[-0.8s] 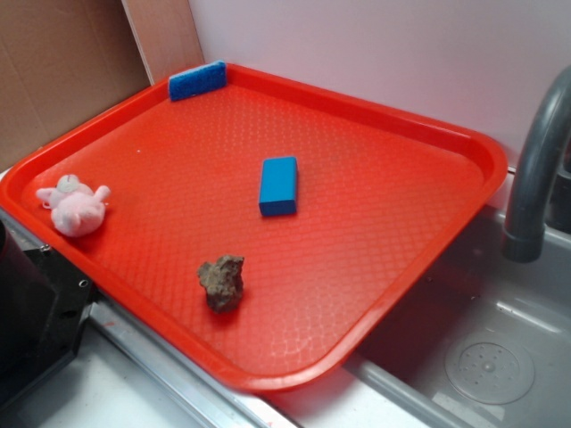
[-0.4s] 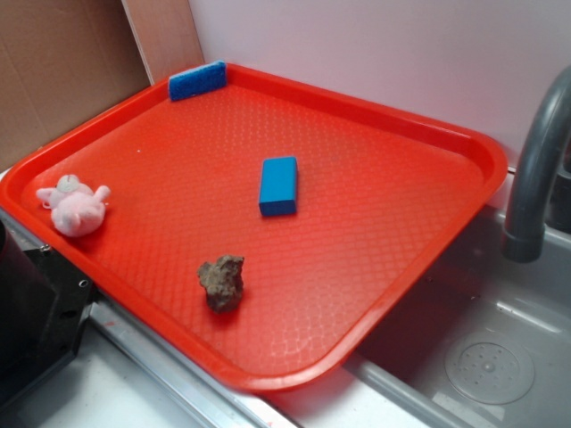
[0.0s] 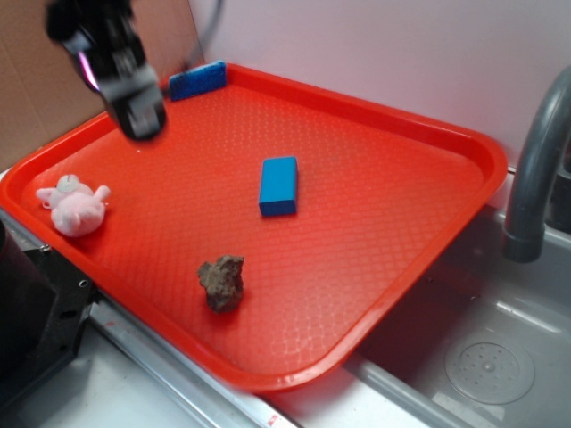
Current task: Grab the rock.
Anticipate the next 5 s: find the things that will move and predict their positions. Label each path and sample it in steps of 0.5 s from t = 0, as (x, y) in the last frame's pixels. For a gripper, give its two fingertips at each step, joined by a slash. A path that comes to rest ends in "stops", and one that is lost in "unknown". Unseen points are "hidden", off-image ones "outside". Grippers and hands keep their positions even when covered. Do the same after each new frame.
brown rock: (221, 284) (221, 284) (221, 284) (224, 284) (224, 284) (225, 284) hidden hidden (207, 297) (188, 301) (187, 300)
robot's right gripper: (117, 96)/(146, 133) (180, 236)/(176, 300) (197, 267)/(197, 337) (191, 293)/(195, 363) (161, 287)/(178, 352) (161, 286)/(178, 351) (194, 269)/(214, 328) (262, 281)/(275, 343) (269, 290)/(274, 322) (196, 223)/(222, 269) (121, 247)/(162, 283)

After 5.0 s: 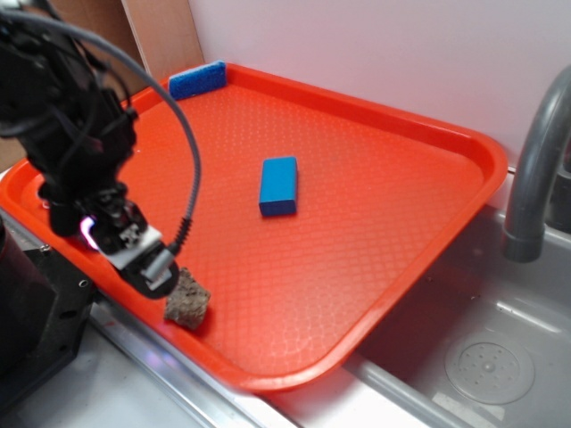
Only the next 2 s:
brown rock: (187, 300) (192, 296) (207, 299) (148, 212) (112, 160)
robot's right gripper: (121, 247)/(162, 283) (161, 294)/(211, 322) (213, 307)/(258, 337) (165, 223)/(200, 253) (103, 126)/(139, 147)

